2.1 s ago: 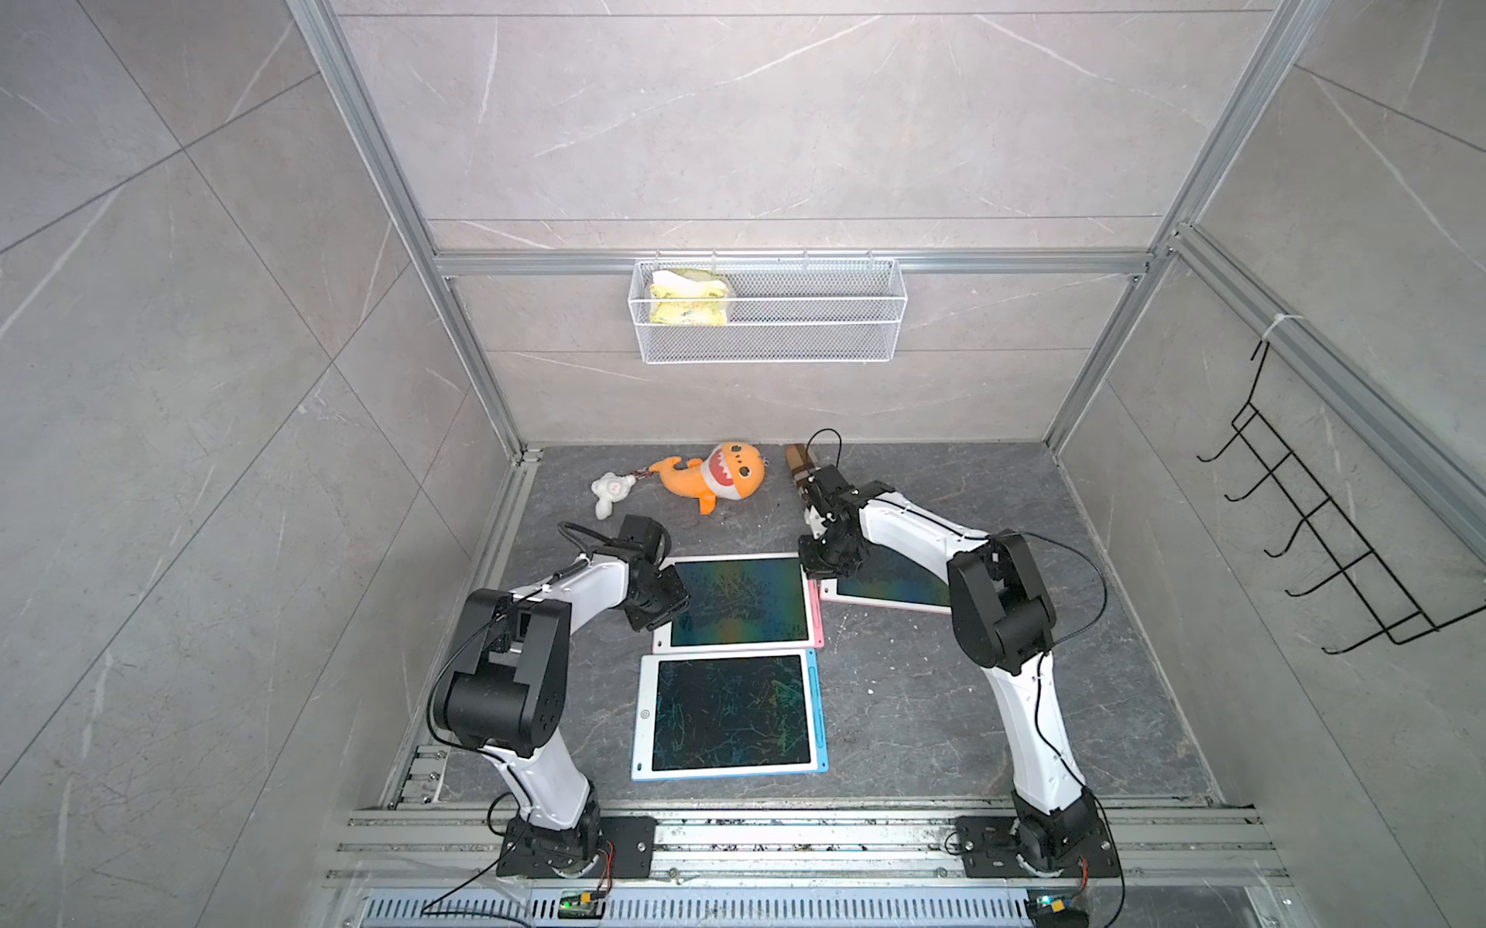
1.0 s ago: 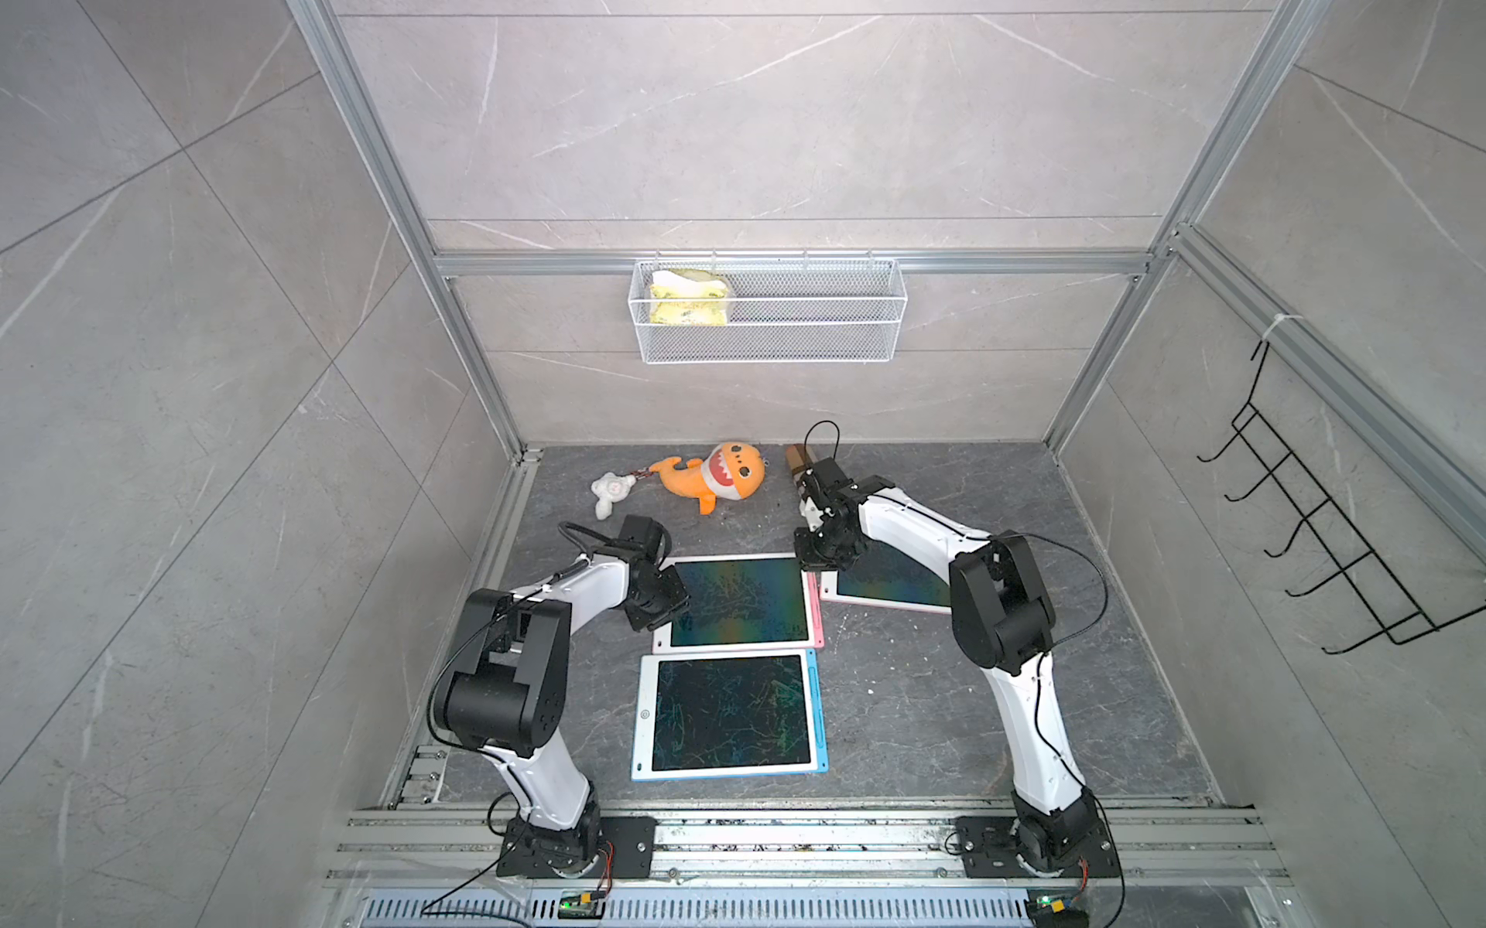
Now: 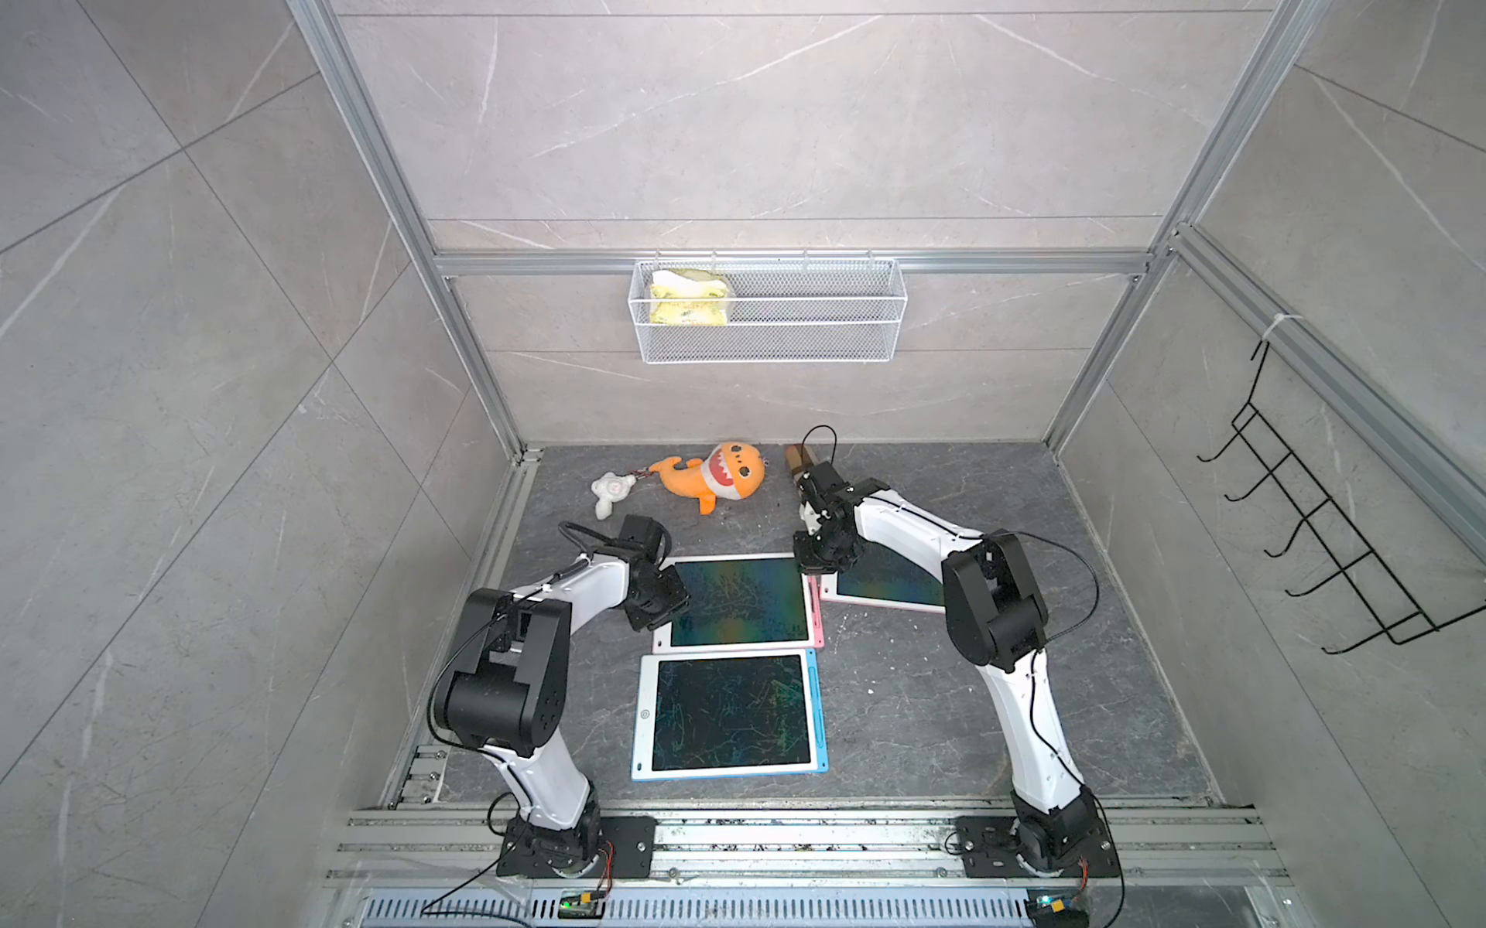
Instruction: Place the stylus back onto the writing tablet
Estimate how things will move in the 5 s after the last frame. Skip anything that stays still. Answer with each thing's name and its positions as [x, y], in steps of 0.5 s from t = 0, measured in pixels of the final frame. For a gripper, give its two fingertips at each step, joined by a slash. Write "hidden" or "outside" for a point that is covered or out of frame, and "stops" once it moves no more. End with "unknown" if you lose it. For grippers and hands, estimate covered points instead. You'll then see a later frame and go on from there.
left gripper: [650, 629]/[690, 603] [653, 629]/[692, 606] [653, 629]/[692, 606] [653, 629]/[692, 606] [653, 629]/[692, 606] [655, 629]/[694, 606] [654, 630]/[693, 606] [646, 640]/[685, 615] [636, 652]/[673, 629] stops
right gripper: [803, 571]/[817, 573] [803, 571]/[817, 573] [805, 566]/[819, 568] [806, 566]/[820, 568] [804, 571]/[819, 573] [796, 576]/[812, 576] [795, 581]/[811, 581] [801, 591]/[817, 591] [801, 599]/[818, 599] stops

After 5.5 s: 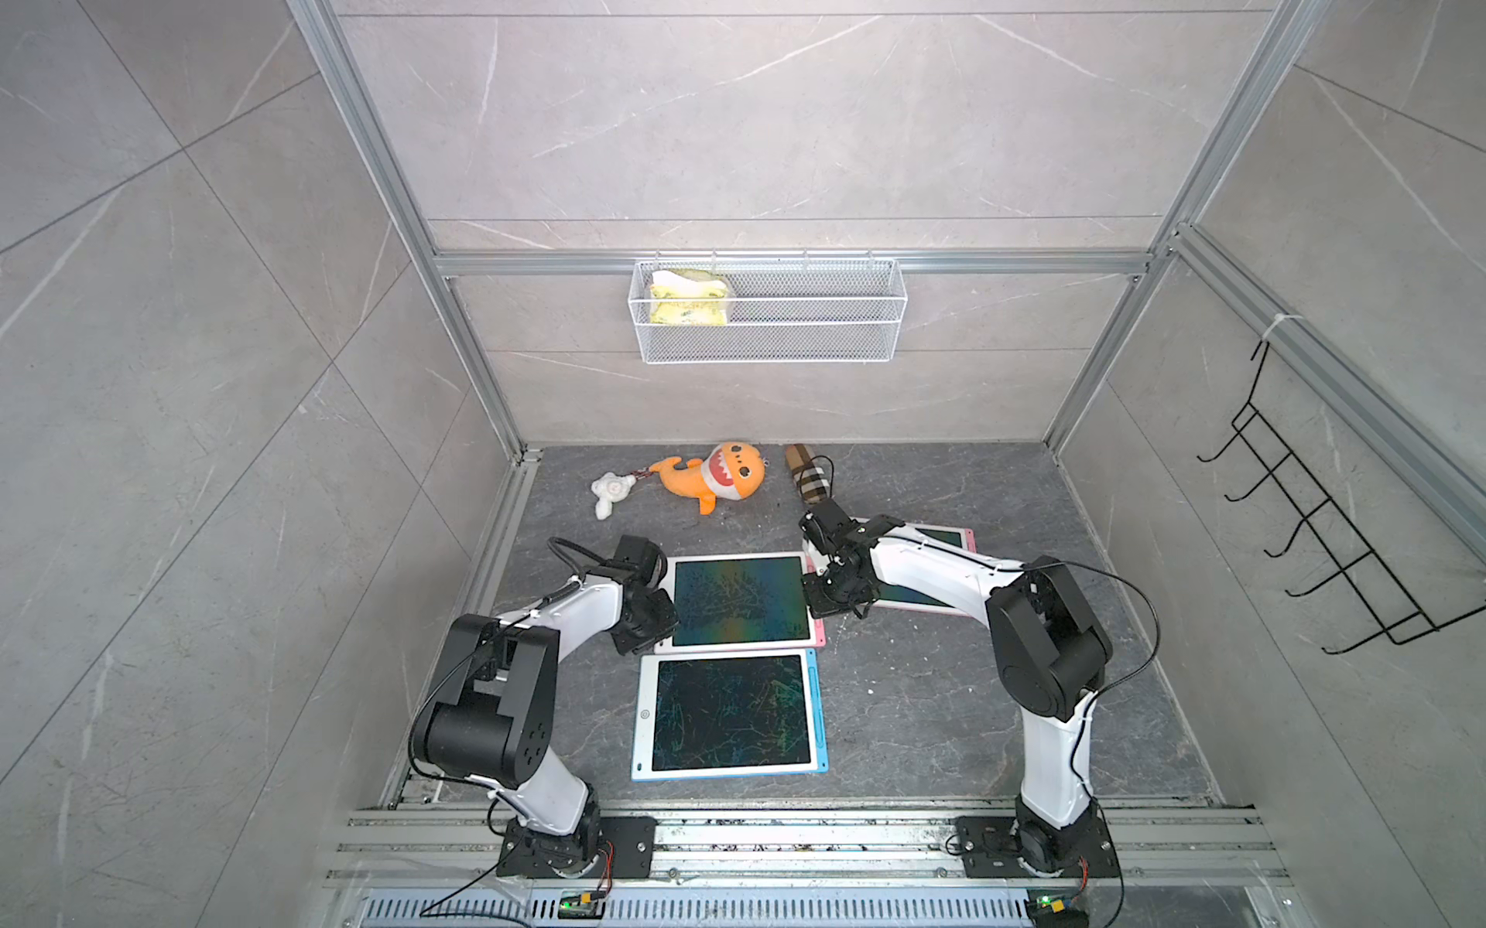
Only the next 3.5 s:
left gripper: [634, 652]/[671, 631] [636, 652]/[673, 628] [634, 650]/[673, 624] [622, 617]/[655, 596] [601, 650]/[632, 629] [601, 632]/[634, 619] [596, 629]/[626, 619] [600, 623]/[625, 610]
right gripper: [813, 612]/[827, 615] [815, 617]/[829, 619] [827, 617]/[843, 619] [915, 619]/[926, 636] [917, 610]/[931, 633] [936, 597]/[950, 620] stops

